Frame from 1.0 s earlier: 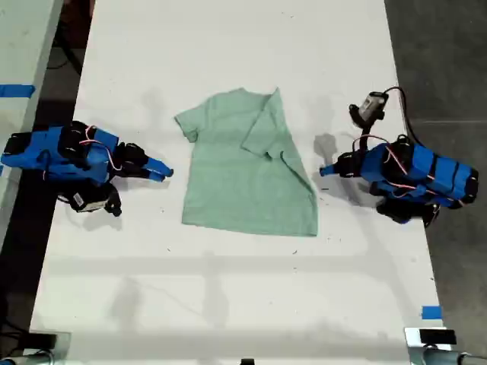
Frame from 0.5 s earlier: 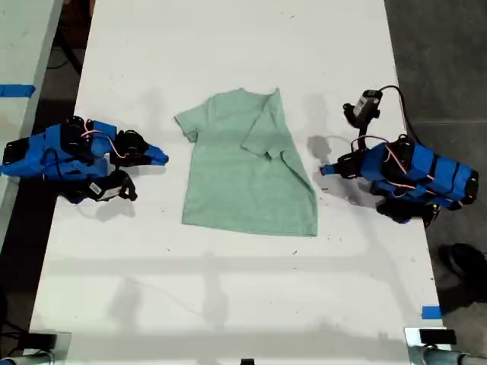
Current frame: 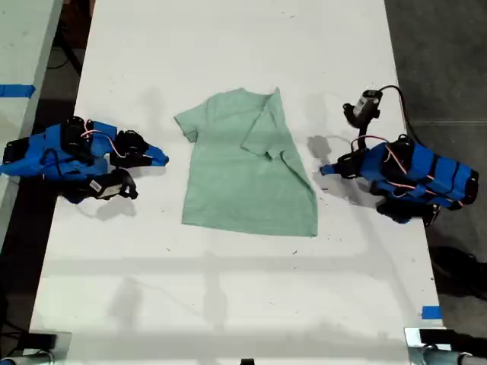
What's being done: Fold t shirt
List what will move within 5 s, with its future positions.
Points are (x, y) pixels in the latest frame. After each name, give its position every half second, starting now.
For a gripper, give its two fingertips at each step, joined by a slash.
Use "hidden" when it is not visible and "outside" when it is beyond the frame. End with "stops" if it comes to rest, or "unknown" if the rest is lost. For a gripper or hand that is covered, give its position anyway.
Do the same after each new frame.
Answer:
left gripper: (168, 160)/(164, 164) (191, 128)/(170, 136) (192, 116)/(176, 125) (194, 113)/(182, 121) (196, 116)/(188, 120) (198, 119)/(194, 120) (199, 110)/(196, 111) (211, 114)/(203, 114) (229, 125)/(215, 124) (247, 136)/(227, 134) (234, 133)/(216, 134)

